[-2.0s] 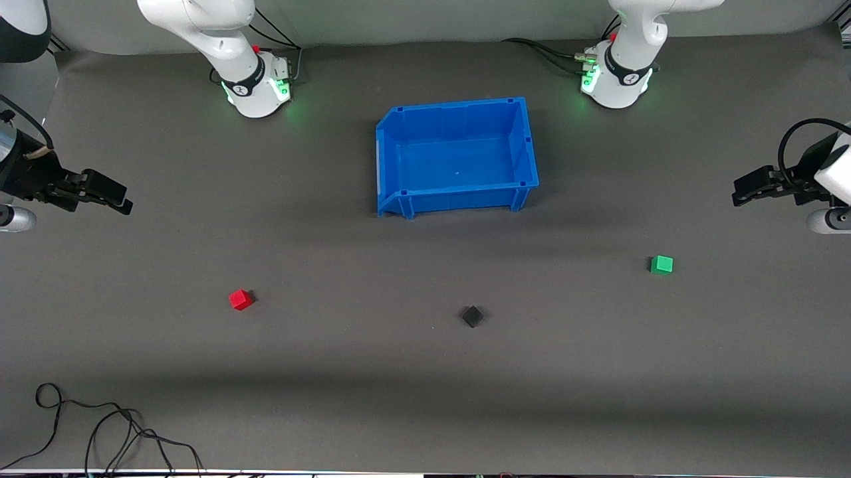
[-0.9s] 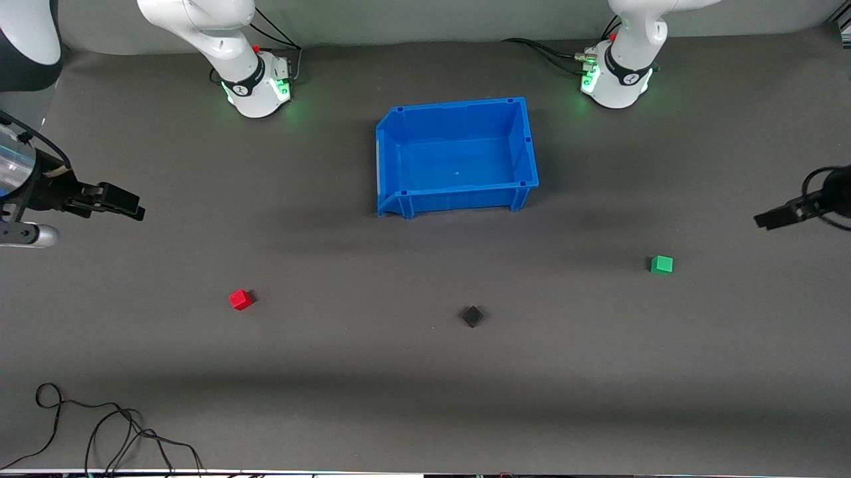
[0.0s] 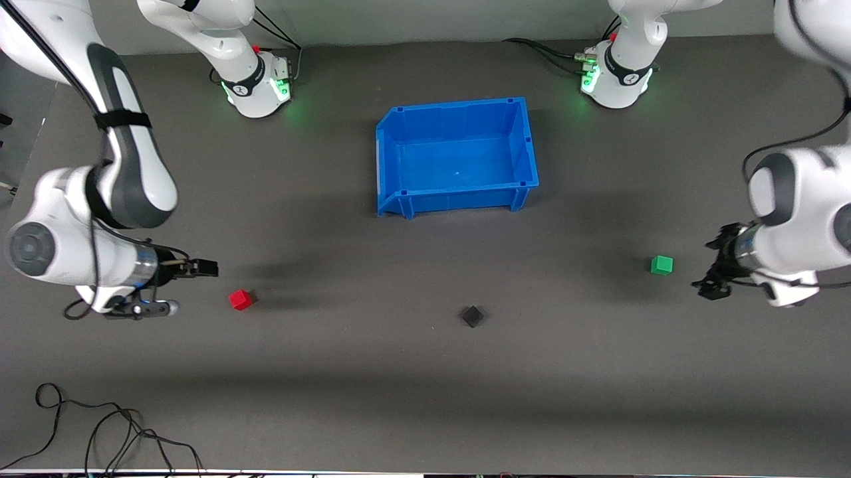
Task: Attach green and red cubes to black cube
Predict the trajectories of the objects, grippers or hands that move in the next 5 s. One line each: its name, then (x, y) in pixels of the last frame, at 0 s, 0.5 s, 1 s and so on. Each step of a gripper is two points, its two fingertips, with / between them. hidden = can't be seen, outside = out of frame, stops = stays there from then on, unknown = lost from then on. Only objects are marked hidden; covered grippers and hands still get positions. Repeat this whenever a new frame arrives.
red cube: (241, 300) (241, 300) (241, 300) (241, 300) (242, 300) (245, 300) (273, 303) (320, 303) (375, 301) (414, 302) (418, 305)
green cube: (662, 266) (662, 266) (662, 266) (666, 268) (672, 272) (676, 281) (647, 302) (600, 313) (548, 312) (511, 314) (501, 313)
robot's left gripper: (698, 284)/(710, 247) (675, 292)/(682, 260) (668, 286)/(672, 255) (667, 279)/(669, 261) (674, 277)/(676, 263) (683, 290)/(683, 274) (664, 307)/(660, 291) (602, 326)/(598, 310) (546, 317)/(544, 301) (519, 320)/(516, 305) (514, 323)/(509, 308)
robot's right gripper: (177, 275)/(215, 272) (202, 299)/(237, 290) (228, 314)/(261, 302) (229, 313)/(261, 301) (235, 312)/(253, 305) (238, 311)/(251, 308) (259, 305)/(268, 313) (317, 307)/(320, 322) (380, 303)/(381, 319) (410, 296)/(410, 311) (413, 301)/(414, 316)

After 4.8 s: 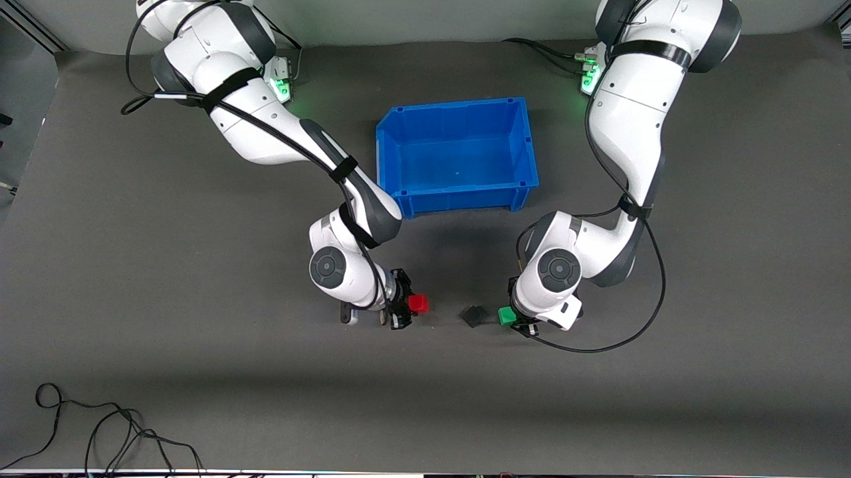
red cube: (419, 304) (417, 306) (415, 313) (418, 317) (430, 312) (437, 307) (433, 309) (434, 307) stops
green cube: (507, 316) (494, 310) (489, 307) (485, 306) (478, 306) (470, 303) stops
black cube: (472, 316) (472, 316) (471, 313) (469, 311) (462, 310) (454, 306) stops
robot's left gripper: (518, 322)/(513, 308) (506, 317)/(500, 303) (502, 314)/(496, 300) (496, 311)/(490, 297) (487, 313)/(481, 299) (480, 308)/(475, 294) (478, 309)/(473, 295) (478, 308)/(473, 295) (479, 311)/(473, 293) (492, 325)/(483, 289) (568, 310)/(579, 268)
robot's right gripper: (414, 299)/(414, 314) (413, 301)/(413, 316) (412, 311)/(412, 326) (411, 315)/(411, 330) (430, 304)/(431, 318) (429, 304)/(430, 319) (427, 306)/(428, 321) (430, 304)/(431, 319) (432, 303)/(433, 317) (431, 296)/(433, 322) (417, 291)/(421, 328)

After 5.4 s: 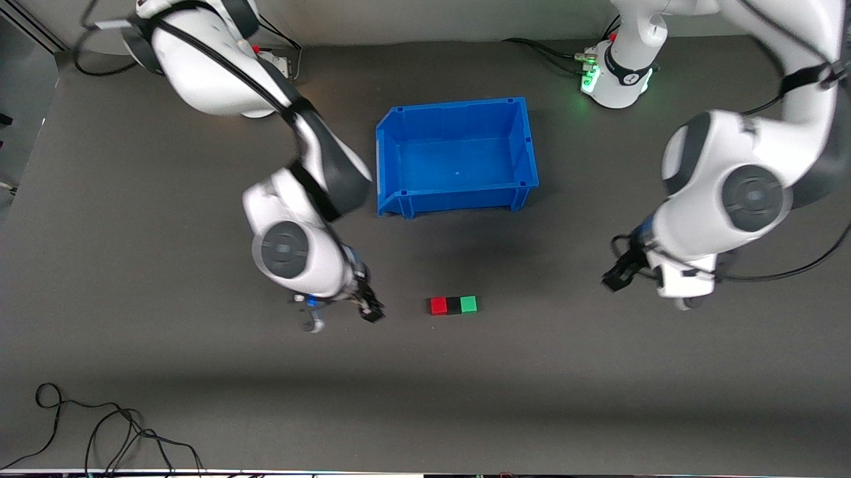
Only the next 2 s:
robot's left gripper: (608, 279)/(635, 245) (727, 206)/(773, 184) (728, 183)/(784, 176) (728, 195)/(784, 190) (727, 199)/(784, 194)
robot's right gripper: (362, 270)/(380, 307) (215, 225)/(257, 248) (76, 202)/(128, 205) (74, 217)/(123, 220) (67, 217)/(116, 221)

